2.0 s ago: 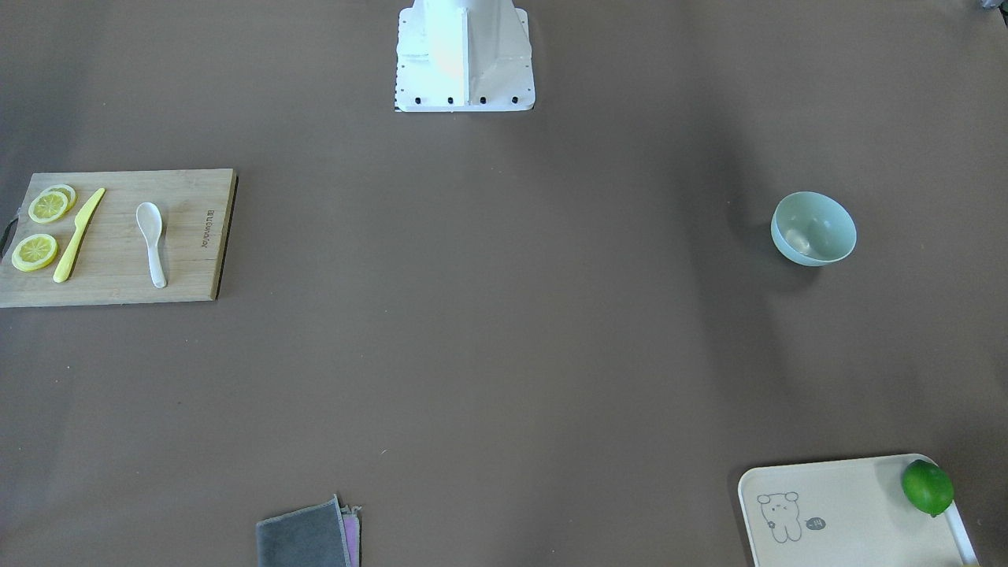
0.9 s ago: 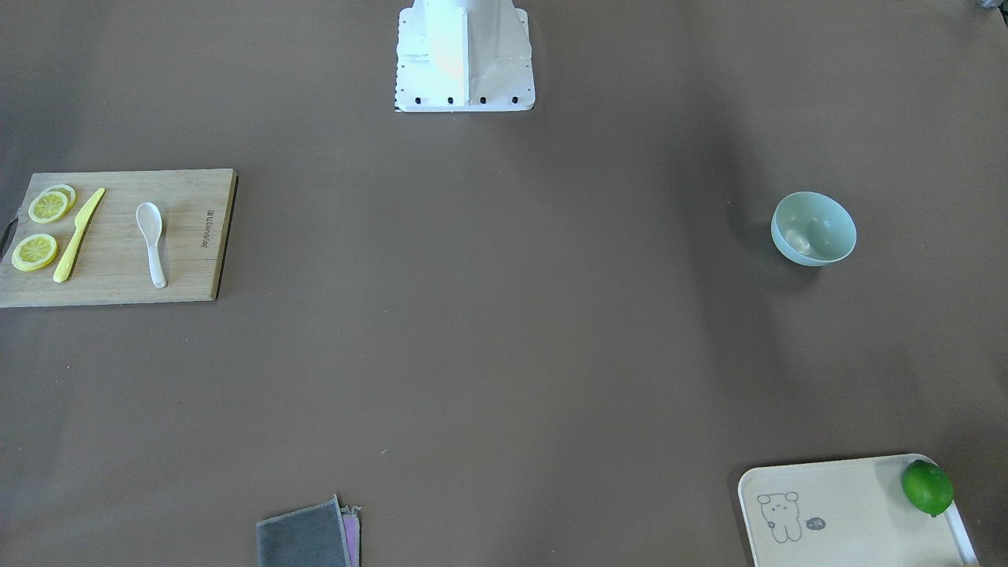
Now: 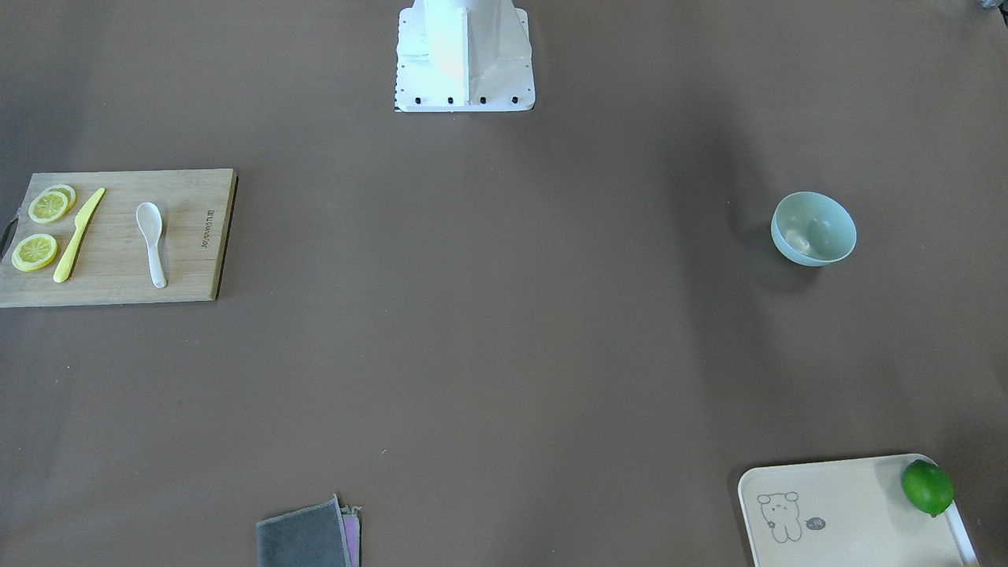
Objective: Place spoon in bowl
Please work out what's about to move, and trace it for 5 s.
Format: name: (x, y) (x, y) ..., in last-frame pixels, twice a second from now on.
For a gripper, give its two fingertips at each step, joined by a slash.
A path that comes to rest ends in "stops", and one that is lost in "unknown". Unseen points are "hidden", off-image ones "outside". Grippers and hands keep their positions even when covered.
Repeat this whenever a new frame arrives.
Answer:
light green bowl: (813, 228) (813, 228) (813, 228) (813, 228) (813, 228) (813, 228) (813, 228) (807, 227) (718, 232) (614, 238) (536, 244)
robot's left gripper: outside outside/(984, 211) (953, 230)/(903, 226) (911, 229)/(867, 223) (890, 236)/(850, 227) (871, 235)/(836, 227) (856, 234)/(841, 230) (845, 233)/(844, 232) (801, 235)/(799, 235) (669, 241)/(668, 240) (565, 239)/(563, 239)
robot's right gripper: outside outside outside outside outside outside outside outside outside (95, 276)/(34, 287) (147, 264)/(88, 278)

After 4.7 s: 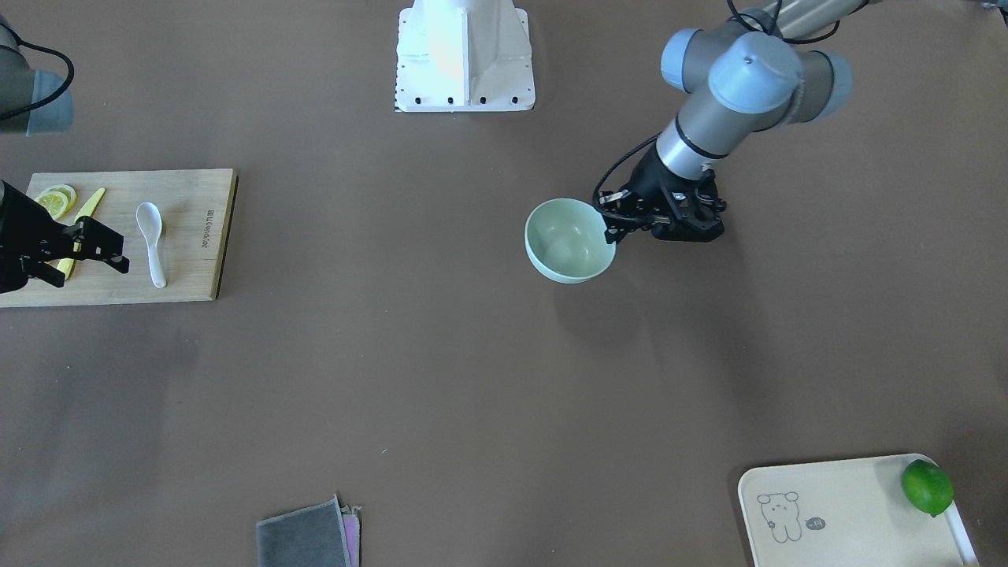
light green bowl: (570, 241) (511, 246) (467, 251) (460, 253) stops
white spoon: (151, 241) (151, 241) (151, 241) (151, 241) (151, 241) (153, 241) (155, 240) (195, 238) (282, 235) (361, 234) (428, 237)
robot's left gripper: (615, 240)/(613, 240) (539, 242)/(537, 242) (509, 247)/(507, 247) (500, 246)/(498, 246) (505, 246)/(487, 246) (517, 243)/(475, 242) (525, 237)/(479, 236) (552, 236)/(505, 234) (668, 265)/(612, 260) (784, 284)/(724, 276) (820, 285)/(759, 277)
robot's right gripper: (123, 269)/(63, 282) (159, 261)/(101, 276) (178, 255)/(122, 269) (181, 254)/(127, 267) (182, 254)/(135, 265) (173, 257)/(145, 263) (166, 258)/(155, 260) (179, 257)/(168, 260) (263, 263)/(253, 265) (384, 250)/(374, 252) (452, 250)/(442, 251)

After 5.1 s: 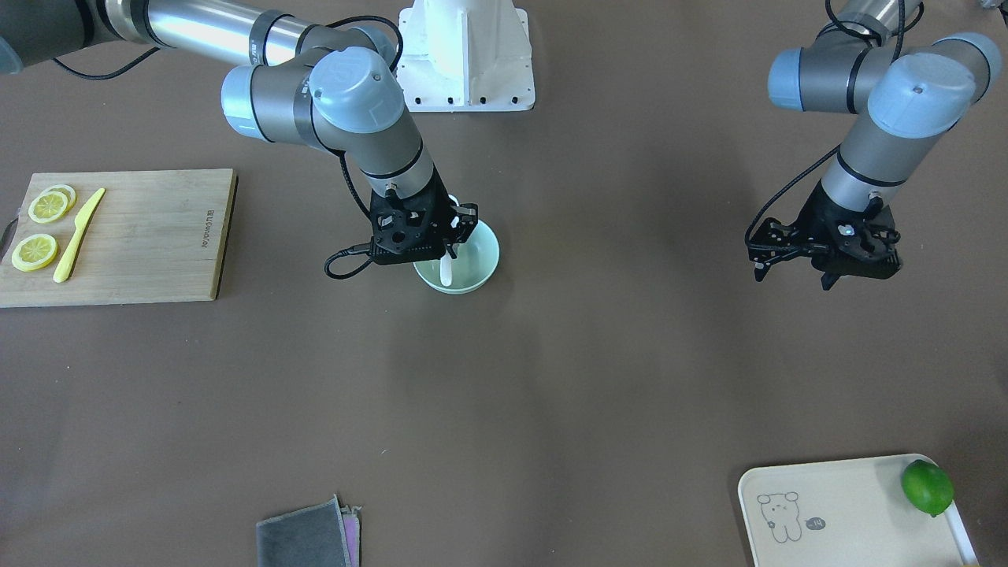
white spoon: (447, 238) (451, 251) (454, 264) (457, 276) stops
robot's left gripper: (821, 285)/(759, 277) (821, 284)/(759, 276) (820, 284)/(757, 275) (820, 281)/(757, 272) (875, 278)/(810, 267) outside/(960, 245) outside outside stops
robot's right gripper: (455, 255)/(444, 256) (458, 267)/(447, 268) (465, 268)/(453, 270) (480, 262)/(429, 269) (381, 276)/(321, 283) (138, 281)/(70, 291) outside outside stops

